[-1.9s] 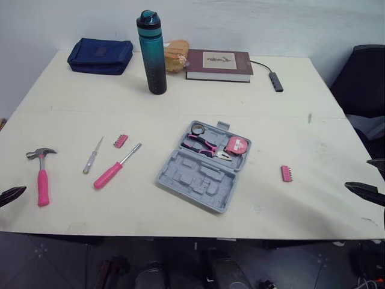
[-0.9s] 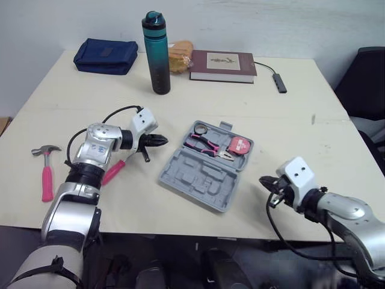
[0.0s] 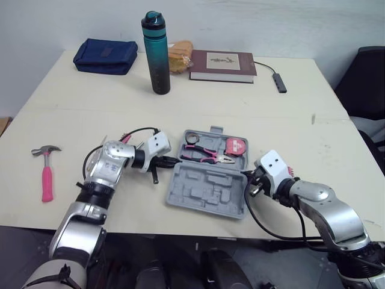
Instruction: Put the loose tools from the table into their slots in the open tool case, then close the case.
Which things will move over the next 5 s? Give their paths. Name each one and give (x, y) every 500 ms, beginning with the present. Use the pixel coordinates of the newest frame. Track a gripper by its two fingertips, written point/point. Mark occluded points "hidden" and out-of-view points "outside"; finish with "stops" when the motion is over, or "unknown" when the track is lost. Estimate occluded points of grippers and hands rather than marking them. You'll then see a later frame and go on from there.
grey tool case: (208, 173) (212, 177) (212, 177) (212, 178) (213, 179) (213, 179) (215, 179) stops
clear tester screwdriver: (97, 155) (97, 155) (97, 155) (97, 155) (97, 155) (97, 155) (100, 153) (103, 152) (128, 151) (192, 161) (209, 175)
pink-handled hammer: (47, 173) (47, 173) (47, 173) (47, 173) (47, 173) (47, 173) (50, 171) (52, 170) stops
left gripper: (180, 160)/(180, 162) (180, 168)/(180, 170) (168, 169)/(168, 170) (115, 169)/(124, 172) (61, 169)/(80, 174) (34, 165)/(59, 170) (70, 159)/(91, 165) (96, 156)/(108, 160) (126, 155)/(127, 157) (182, 160)/(182, 164) (197, 172)/(196, 176)
right gripper: (242, 172)/(242, 173) (242, 172)/(242, 173) (251, 166)/(251, 167) (289, 166)/(281, 175) (327, 166)/(311, 182) (335, 158)/(315, 182) (259, 140)/(246, 173) (215, 130)/(206, 168) (227, 140)/(217, 175) (252, 170)/(239, 199) (258, 173)/(242, 200)

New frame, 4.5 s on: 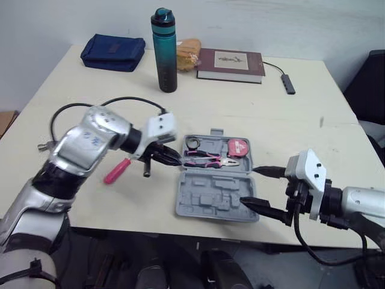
clear tester screwdriver: (192, 161) (209, 175) (208, 176) (208, 177) (209, 177) (210, 177) (211, 178) (212, 179) (210, 182) stops
pink-handled hammer: (53, 169) (54, 167) (54, 167) (54, 167) (56, 167) (57, 166) (57, 166) (58, 165) (62, 169) (57, 170) (51, 171)
left gripper: (182, 160)/(182, 164) (197, 172)/(196, 176) (199, 174)/(198, 178) (200, 174)/(198, 178) (198, 168)/(202, 182) (199, 171)/(202, 181) (201, 176)/(200, 179) (206, 176)/(205, 179) (206, 179)/(205, 182) (158, 171)/(167, 177) (109, 164)/(129, 172)
right gripper: (252, 170)/(239, 199) (258, 173)/(242, 200) (259, 175)/(241, 201) (260, 175)/(242, 201) (260, 177)/(241, 202) (259, 176)/(241, 202) (258, 176)/(240, 202) (258, 179)/(241, 205) (259, 179)/(241, 205) (247, 161)/(232, 189) (235, 142)/(224, 173)

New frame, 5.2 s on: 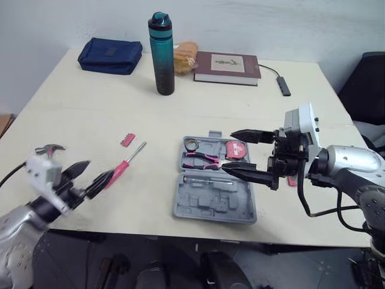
pink-handled hammer: (49, 172) (49, 172) (49, 172) (50, 171) (61, 165) (104, 143) (146, 121) (191, 164) (218, 190) stops
left gripper: (90, 161)/(114, 170) (48, 175)/(79, 176) (29, 187)/(61, 177) (38, 185)/(66, 179) (50, 177)/(76, 174) (92, 156)/(109, 157) (135, 134)/(141, 140) (176, 163)/(179, 172) (201, 181)/(201, 192) (199, 177)/(200, 196) (200, 176)/(202, 199)
right gripper: (230, 134)/(221, 167) (222, 139)/(216, 172) (221, 142)/(214, 174) (223, 141)/(215, 174) (225, 144)/(216, 176) (232, 153)/(224, 186) (239, 162)/(232, 196) (258, 179)/(245, 208) (271, 188)/(253, 215) stops

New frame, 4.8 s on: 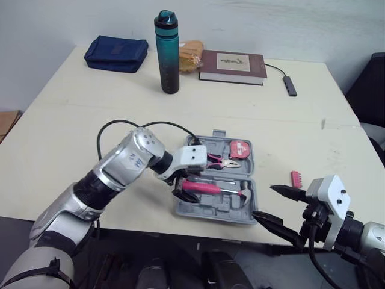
left gripper: (196, 173)/(199, 201) (206, 180)/(207, 195) (215, 186)/(214, 190) (217, 188)/(216, 191) (215, 190)/(214, 194) (192, 171)/(192, 178) (132, 157)/(142, 167) (68, 148)/(90, 158) (87, 139)/(108, 149) (114, 136)/(133, 146) (125, 133)/(141, 143)
right gripper: (269, 187)/(251, 213) (269, 186)/(251, 213) (268, 185)/(251, 213) (269, 187)/(251, 213) (269, 189)/(251, 214) (286, 183)/(264, 207) (332, 185)/(308, 207) (383, 189)/(358, 207) (331, 162)/(306, 184) (245, 136)/(228, 167) (226, 138)/(210, 169)

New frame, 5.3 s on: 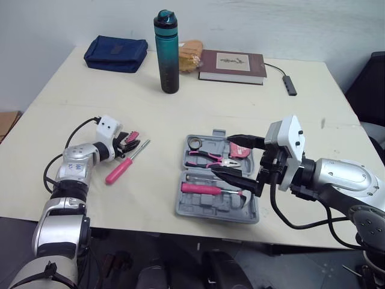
pink bit holder: (132, 137) (130, 138) (134, 139) (159, 171) (178, 194) (186, 196) (189, 197) stops
left gripper: (128, 134)/(140, 141) (126, 134)/(138, 141) (133, 136)/(138, 142) (160, 167)/(162, 176) (180, 189)/(179, 199) (187, 192)/(187, 201) (190, 191)/(190, 199) (192, 188)/(190, 193) (192, 188)/(190, 192) (191, 194)/(189, 198) (136, 155)/(146, 169)
right gripper: (227, 138)/(211, 169) (227, 140)/(212, 170) (229, 143)/(214, 174) (233, 160)/(221, 194) (236, 173)/(226, 207) (236, 176)/(226, 211) (236, 178)/(225, 212) (236, 179)/(225, 212) (237, 179)/(226, 212) (239, 178)/(228, 210) (293, 183)/(272, 207)

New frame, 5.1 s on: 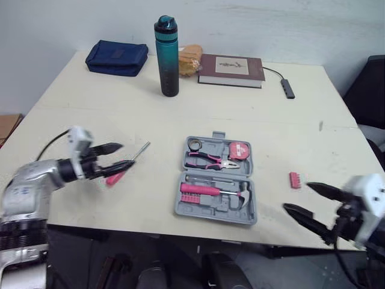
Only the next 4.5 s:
pink bit holder: (295, 180) (294, 180) (293, 180) (291, 178) (291, 178) (291, 178) (268, 187) (239, 198) (224, 202) (219, 201)
left gripper: (123, 145)/(135, 162) (129, 142)/(141, 160) (148, 142)/(157, 163) (215, 150)/(212, 185) (225, 149)/(221, 186) (221, 147)/(218, 182) (214, 157)/(209, 190) (205, 169)/(199, 201) (198, 177)/(191, 209) (200, 177)/(194, 209)
right gripper: (306, 184)/(283, 206) (324, 185)/(294, 199) (332, 186)/(300, 192) (304, 189)/(280, 182) (298, 188)/(279, 181) (298, 185)/(283, 181) (274, 190)/(265, 192) (244, 196)/(240, 205) (228, 198)/(228, 209) (224, 195)/(224, 207)

